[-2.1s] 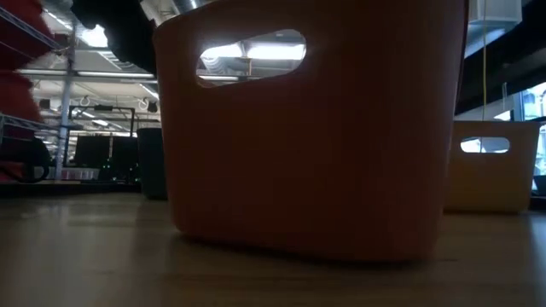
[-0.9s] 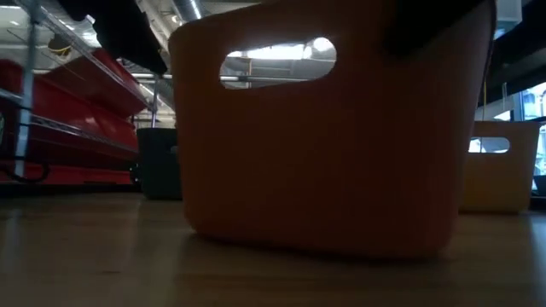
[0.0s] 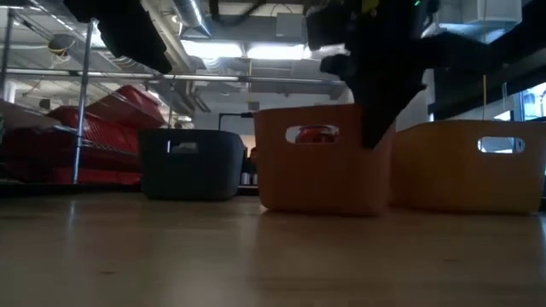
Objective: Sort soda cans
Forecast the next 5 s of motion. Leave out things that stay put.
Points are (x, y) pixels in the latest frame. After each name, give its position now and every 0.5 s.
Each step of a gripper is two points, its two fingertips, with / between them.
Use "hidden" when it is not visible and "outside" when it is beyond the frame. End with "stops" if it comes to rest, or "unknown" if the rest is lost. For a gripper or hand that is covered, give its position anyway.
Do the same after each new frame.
orange plastic bin: (324, 159) (320, 162) (313, 164) (305, 166) (303, 166) stops
robot's left gripper: (170, 71)/(164, 53) (175, 69)/(168, 55) (184, 74)/(181, 64) stops
robot's right gripper: (366, 154)/(365, 154) (374, 160)/(373, 160) (338, 164)/(338, 164) (344, 165)/(344, 165) (336, 165)/(335, 164) (348, 135)/(339, 131) (398, 53)/(383, 62) outside outside outside outside

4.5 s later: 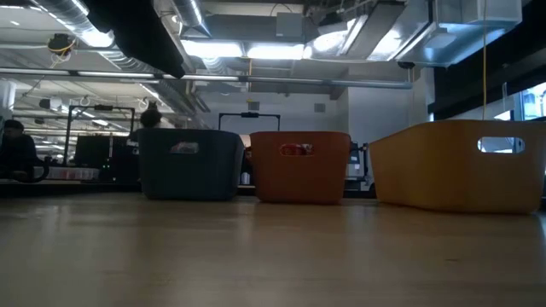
green soda can: hidden hidden hidden hidden hidden hidden hidden (460, 51) (432, 66) (407, 105) (402, 138)
robot's right gripper: outside outside outside outside outside outside outside outside/(517, 41) (425, 54)/(425, 61) (413, 98)/(415, 98) (405, 136)/(400, 130)

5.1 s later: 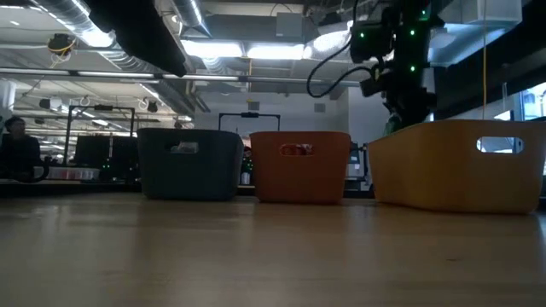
robot's left gripper: (186, 74)/(183, 64) (186, 74)/(184, 63) (186, 74)/(184, 63) (186, 74)/(184, 63) (190, 76)/(186, 69) (172, 82)/(157, 66) (79, 78)/(53, 68) (24, 95)/outside (4, 105)/outside (3, 119)/outside (2, 139)/outside
robot's right gripper: (404, 142)/(398, 135) (408, 159)/(402, 152) (400, 160)/(394, 151) (407, 130)/(404, 124) (357, 65)/(359, 75) (343, 32)/(336, 70) (341, 32)/(342, 72) (338, 27)/(339, 68) stops

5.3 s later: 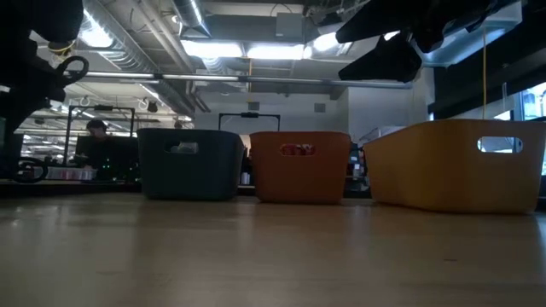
yellow plastic bin: (456, 165) (456, 165) (456, 165) (456, 165) (456, 165) (456, 165) (456, 165) (459, 160) (456, 144) (455, 153) (455, 153)
green soda can: hidden (7, 151) (100, 116) (198, 91) (230, 87) (245, 89) (255, 89) (276, 82) (291, 73) (302, 47) (340, 51)
robot's left gripper: outside (25, 147)/outside (109, 111)/(85, 90) (199, 94)/(188, 69) (228, 88)/(227, 69) (248, 88)/(248, 72) (252, 87)/(250, 73) (269, 78)/(271, 62) (280, 71)/(285, 53) (290, 48)/(298, 24) (325, 47)/(337, 22)
robot's right gripper: (336, 31)/(340, 70) (335, 33)/(340, 71) (339, 27)/(341, 71) (352, 23)/(351, 76) (420, 57)/(425, 78) (461, 110)/(462, 121) (454, 137)/(451, 139) (409, 133)/(409, 133) (391, 102)/(390, 104) (440, 32)/(428, 63) (419, 35)/(418, 39)

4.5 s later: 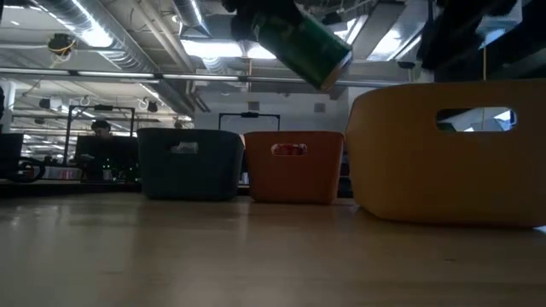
green soda can: (302, 47) (340, 51) (360, 51) (374, 74) (388, 107) hidden hidden hidden hidden hidden hidden
robot's left gripper: (290, 48)/(298, 24) (325, 47)/(337, 22) (352, 44)/(365, 18) (374, 51)/(390, 27) (390, 98)/(410, 84) (392, 139)/(414, 134) (392, 140)/(417, 136) (376, 71)/(395, 56) outside outside outside
robot's right gripper: (440, 32)/(428, 63) (419, 35)/(418, 39) (398, 61)/(398, 61) (410, 63)/(410, 63) (434, 60)/(434, 61) (431, 68)/(431, 68) (429, 76)/(429, 76) stops

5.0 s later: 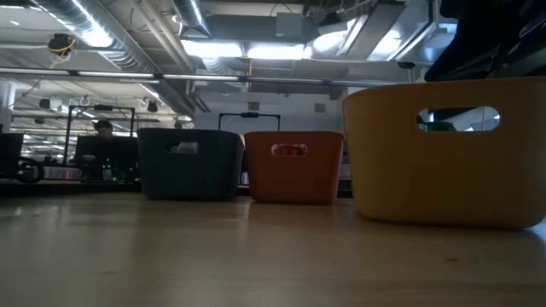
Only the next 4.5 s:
green soda can: hidden hidden hidden hidden hidden (123, 7) (280, 14) (381, 49) (401, 110) (392, 147)
robot's left gripper: outside outside outside outside outside outside outside (371, 41)/(386, 14) (387, 104)/(405, 90) (375, 133)/(397, 122)
robot's right gripper: (429, 74)/(429, 74) (429, 74)/(429, 74) (428, 74)/(428, 74) (428, 74)/(428, 75) (435, 75)/(435, 75) (453, 74)/(453, 74) (424, 80)/(424, 80) (403, 8)/(404, 8) (403, 35)/(403, 36) (400, 44)/(400, 44)

